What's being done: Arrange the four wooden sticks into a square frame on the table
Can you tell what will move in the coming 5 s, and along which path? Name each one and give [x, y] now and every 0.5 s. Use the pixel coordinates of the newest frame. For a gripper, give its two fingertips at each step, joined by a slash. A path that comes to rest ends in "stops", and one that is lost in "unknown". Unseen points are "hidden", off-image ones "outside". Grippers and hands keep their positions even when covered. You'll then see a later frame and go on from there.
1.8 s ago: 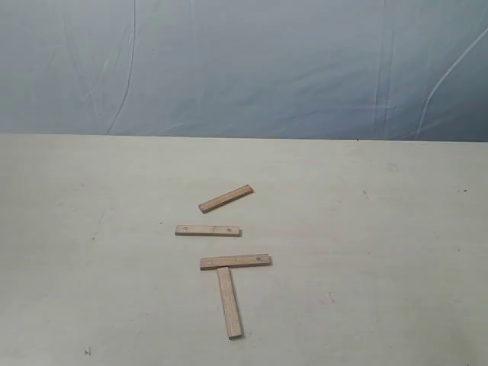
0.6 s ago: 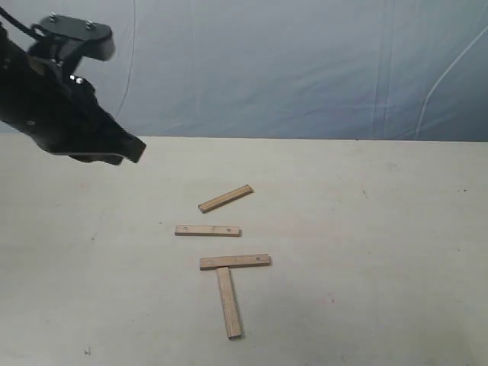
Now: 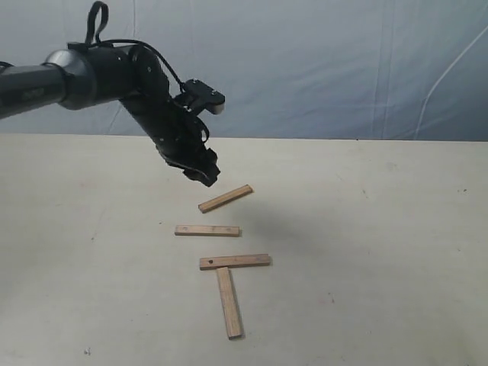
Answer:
plain wooden stick: [226, 198] [226, 198] [226, 198] [212, 213] [198, 228] [184, 242] [156, 229] [134, 223] [132, 228] stops
wooden stick with two dots: [207, 230] [207, 230] [207, 230] [208, 230] [208, 230] [208, 230] [186, 215] [166, 209] [161, 213] stops
robot's left gripper: [192, 163]/[215, 182] [214, 176]/[233, 194] [227, 194]/[239, 207] [174, 166]/[187, 168] [167, 233]/[181, 232] [182, 238]/[196, 236] [181, 231]/[194, 230] [126, 211]/[140, 212] [131, 224]/[144, 224] [125, 203]/[137, 203] [68, 180]/[68, 180]

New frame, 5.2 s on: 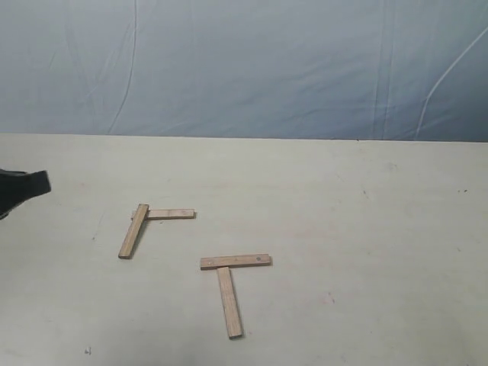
plain wooden stick: [230, 303] [230, 303] [230, 303] [230, 303] [230, 303] [230, 303] [230, 303] [227, 302] [209, 283] [183, 229] [187, 224]
robot's left gripper: [29, 180]/[29, 179] outside outside outside stops
robot's right gripper: outside outside outside outside [351, 137]/[351, 137] [364, 191]/[365, 191] [222, 289]/[255, 275] [214, 308]/[243, 299] [191, 287]/[207, 283] [163, 218]/[177, 218] [175, 225]/[189, 225]

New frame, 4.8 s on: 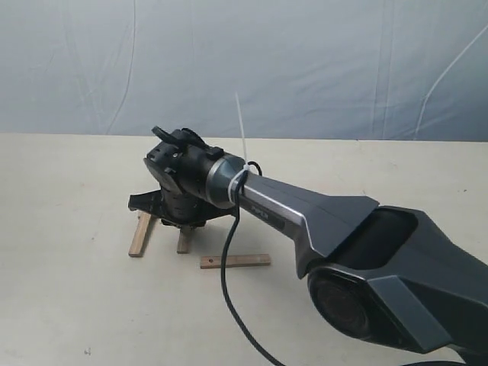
plain wooden stick: [142, 230] [142, 223] [209, 196] [224, 207] [239, 217] [225, 232] [222, 237] stops
wooden stick with two dots: [169, 213] [167, 208] [228, 178] [246, 190] [263, 203] [249, 218] [246, 222] stops
wooden stick with two dots: [235, 262] [235, 262] [235, 262] [248, 251] [262, 240] [247, 251] [243, 256] stops
plain wooden stick: [187, 227] [188, 219] [253, 185] [269, 200] [284, 216] [270, 231] [266, 236] stops
robot's right gripper: [175, 224]/[189, 225] [176, 218]/[190, 218] [238, 182]/[252, 181] [251, 234]/[265, 235] [256, 225]/[270, 226] [256, 233]/[269, 234] [254, 234]/[268, 236] [310, 212]/[311, 212] [434, 226]/[434, 226] outside outside

